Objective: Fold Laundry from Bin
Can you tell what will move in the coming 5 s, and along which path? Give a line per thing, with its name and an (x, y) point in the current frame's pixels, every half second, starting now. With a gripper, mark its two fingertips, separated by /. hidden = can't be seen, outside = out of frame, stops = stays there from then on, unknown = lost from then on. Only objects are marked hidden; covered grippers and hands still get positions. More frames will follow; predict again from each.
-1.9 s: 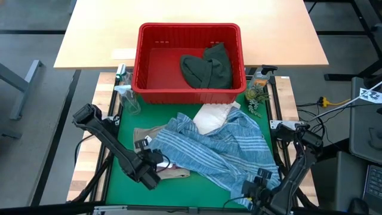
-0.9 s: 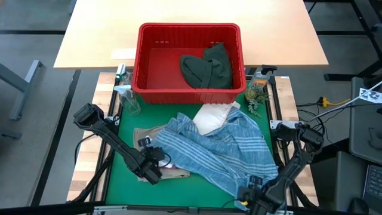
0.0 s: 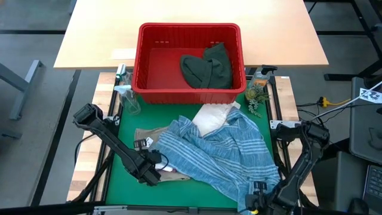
robot's left gripper: (146, 157)/(147, 160) (171, 159)/(171, 163) (194, 159)/(194, 163) (195, 158)/(195, 162) (195, 159)/(195, 163) (195, 159)/(195, 163) (195, 159)/(195, 163) (195, 158)/(195, 162) (197, 152)/(197, 155) (198, 139)/(200, 145) (200, 125)/(202, 130)
robot's right gripper: (254, 210)/(253, 203) (257, 205)/(257, 198) (249, 195)/(249, 188) (242, 190)/(242, 183) (243, 190)/(243, 184) (243, 187)/(243, 185) (244, 184)/(245, 183) (247, 170)/(247, 170) (248, 170)/(248, 169) (254, 171)/(255, 166) (247, 150)/(248, 144)

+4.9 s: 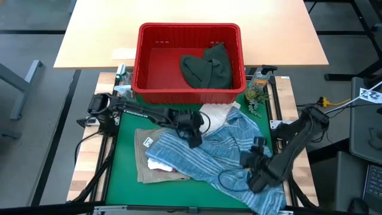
robot's left gripper: (200, 128)/(202, 133) (198, 114)/(199, 120) (196, 114)/(198, 119) (196, 114)/(197, 119) (196, 115)/(197, 121) (196, 114)/(197, 119) (194, 114)/(195, 119) (198, 120)/(200, 125) (211, 133)/(211, 138) (215, 133)/(215, 138) (216, 138)/(215, 143)
robot's right gripper: (248, 156)/(249, 150) (242, 121)/(244, 115) (238, 114)/(242, 110) (238, 111)/(241, 107) (241, 115)/(244, 111) (240, 111)/(241, 111) (244, 109)/(244, 109) (245, 121)/(245, 121) (245, 136)/(245, 136) (245, 140)/(245, 140) (244, 140)/(244, 139)

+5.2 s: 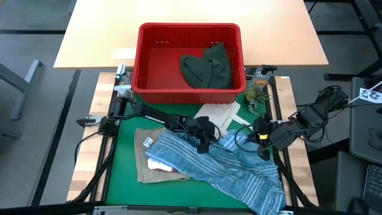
robot's left gripper: (216, 139)/(216, 140) (216, 127)/(216, 127) (212, 147)/(212, 147) (205, 173)/(205, 173) (207, 174)/(207, 177) (213, 149)/(213, 155) (205, 131)/(206, 135) (201, 129)/(202, 133) (195, 130)/(197, 133) (190, 131)/(190, 131) (172, 130)/(172, 130)
robot's right gripper: (245, 141)/(245, 141) (251, 152)/(251, 151) (259, 174)/(259, 173) (262, 191)/(262, 190) (267, 201)/(267, 200) (269, 202)/(269, 200) (275, 207)/(276, 201) (277, 208)/(278, 201) (276, 208)/(277, 201) stops

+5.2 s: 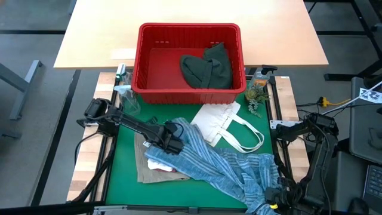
robot's left gripper: (164, 132)/(164, 132) (163, 130)/(165, 133) (163, 131)/(166, 135) (163, 133)/(167, 137) (163, 135)/(166, 139) (165, 137)/(168, 141) (165, 137)/(168, 142) (166, 137)/(169, 142) (166, 138)/(169, 142) (168, 137)/(171, 142) (183, 143)/(186, 148)
robot's right gripper: (273, 206)/(274, 200) (273, 205)/(273, 199) (254, 174)/(256, 168) (252, 161)/(254, 155) (251, 156)/(253, 151) (259, 153)/(263, 149) (259, 155)/(263, 151) (256, 158)/(260, 154) (261, 158)/(262, 156) (275, 159)/(275, 159) (280, 166)/(281, 166)

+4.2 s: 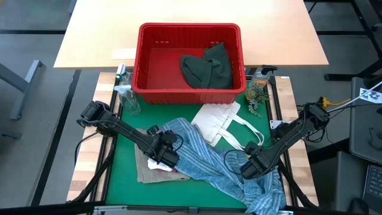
robot's left gripper: (166, 138)/(169, 142) (174, 139)/(177, 144) (193, 141)/(195, 147) (199, 128)/(201, 133) (188, 127)/(191, 131) (190, 134)/(192, 138) (189, 138)/(189, 138) (172, 156)/(172, 156) (166, 167)/(166, 168) (164, 170)/(165, 175) (175, 143)/(177, 147)
robot's right gripper: (264, 156)/(264, 155) (280, 163)/(280, 162) (279, 167)/(279, 167) stops

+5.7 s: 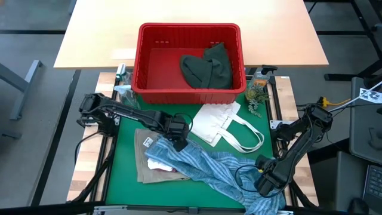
robot's left gripper: (176, 133)/(180, 139) (175, 145)/(177, 148) (175, 147)/(175, 147) (159, 150)/(159, 150) (154, 163)/(154, 163) (153, 166)/(153, 166) (152, 165)/(153, 167) (152, 162)/(153, 166) (162, 147)/(163, 152) (166, 149)/(166, 156) (165, 151)/(165, 154)

